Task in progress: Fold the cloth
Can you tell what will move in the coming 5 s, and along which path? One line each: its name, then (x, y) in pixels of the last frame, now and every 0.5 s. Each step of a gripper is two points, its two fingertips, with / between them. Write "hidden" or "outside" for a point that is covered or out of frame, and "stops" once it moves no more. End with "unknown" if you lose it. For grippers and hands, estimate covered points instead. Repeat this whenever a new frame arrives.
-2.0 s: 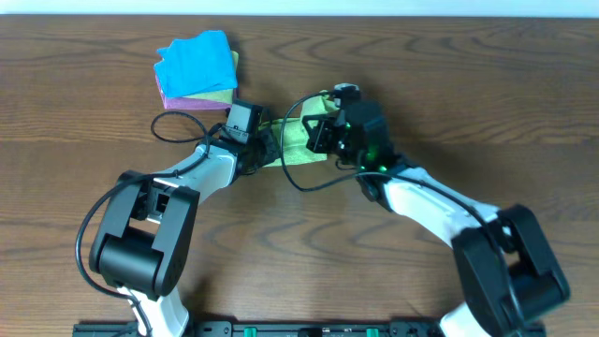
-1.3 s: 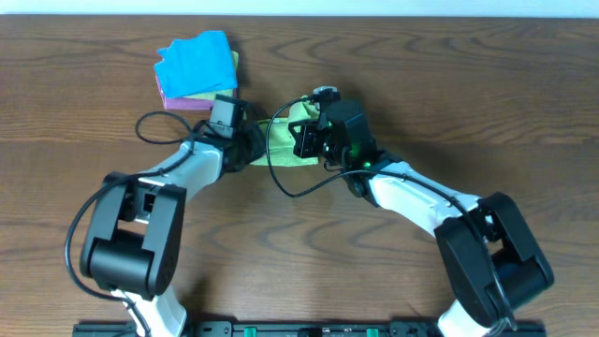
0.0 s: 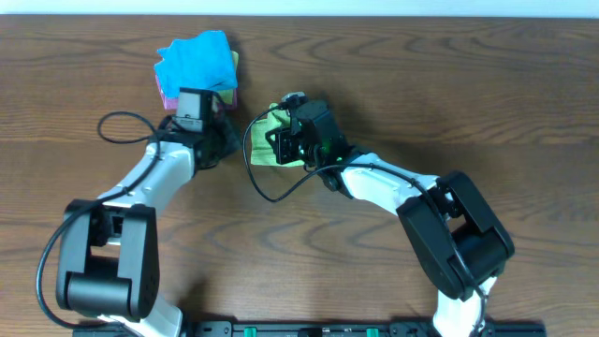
green cloth: (284, 139) (279, 139) (278, 139) (278, 139) (278, 139) (278, 139) (281, 139) (277, 115) (257, 58) (233, 25) (215, 31)
robot's left gripper: (232, 139)/(232, 139) (197, 130)/(197, 130) (195, 134)/(202, 129) (202, 154)/(230, 130) (235, 164)/(260, 140) (246, 167)/(269, 140) (259, 159)/(273, 137) (277, 142)/(278, 142) (276, 54)/(276, 53) (216, 7)/(216, 6) (196, 20)/(197, 19)
robot's right gripper: (266, 135)/(272, 134) (252, 145)/(271, 139) (263, 147)/(292, 142) (343, 157)/(383, 152) (393, 213)/(434, 210) (396, 232)/(435, 233) stops

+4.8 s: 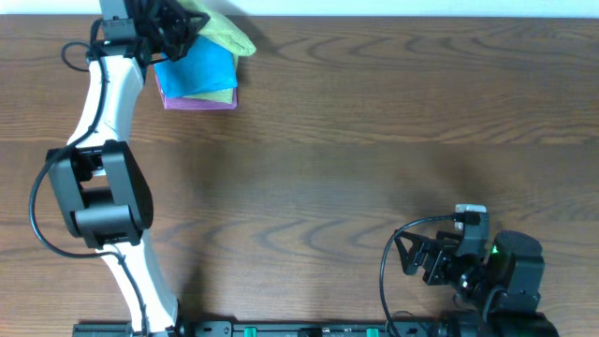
green cloth: (217, 28) (212, 36) (206, 45) (201, 48) (199, 48) (199, 48) (198, 49) stops
robot's left gripper: (204, 21)/(204, 20) (197, 31)/(197, 30) (191, 61)/(191, 61) (178, 65)/(182, 62) (168, 68)/(183, 56) (151, 75)/(172, 60) (129, 45)/(140, 36) (177, 16)/(177, 16) (205, 45)/(205, 45) (197, 59)/(197, 58) (189, 26)/(190, 26)

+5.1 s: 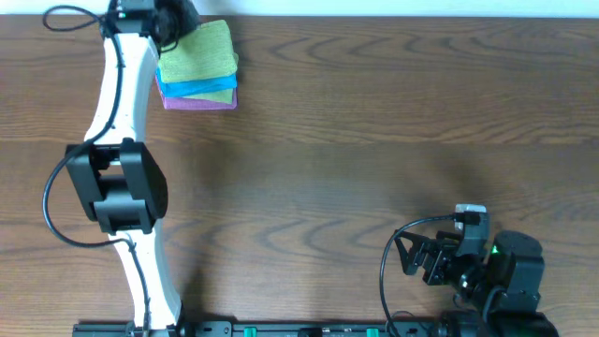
robot's left gripper: (185, 16)/(189, 14) (181, 19)/(182, 19) (173, 52)/(208, 31) (168, 56)/(205, 36) (178, 77)/(212, 58) (179, 56)/(212, 35) (124, 28)/(170, 9) (121, 67)/(168, 49) (116, 170)/(164, 151) (130, 232)/(175, 214) (132, 245)/(180, 236)

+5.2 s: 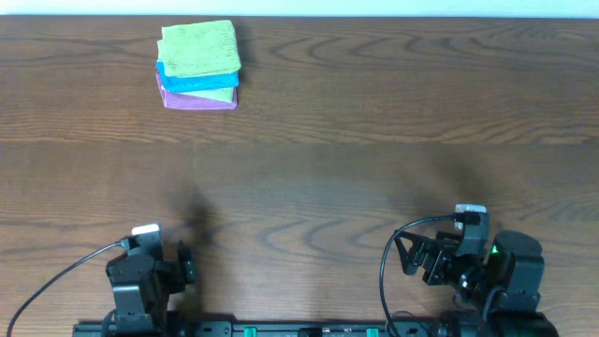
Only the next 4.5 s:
robot's right gripper: (397, 232)/(435, 234) (397, 232)/(435, 234) (397, 232)/(435, 234) (398, 232)/(437, 234) (418, 230)/(461, 238) (425, 232)/(475, 234) (419, 238)/(467, 238) stops

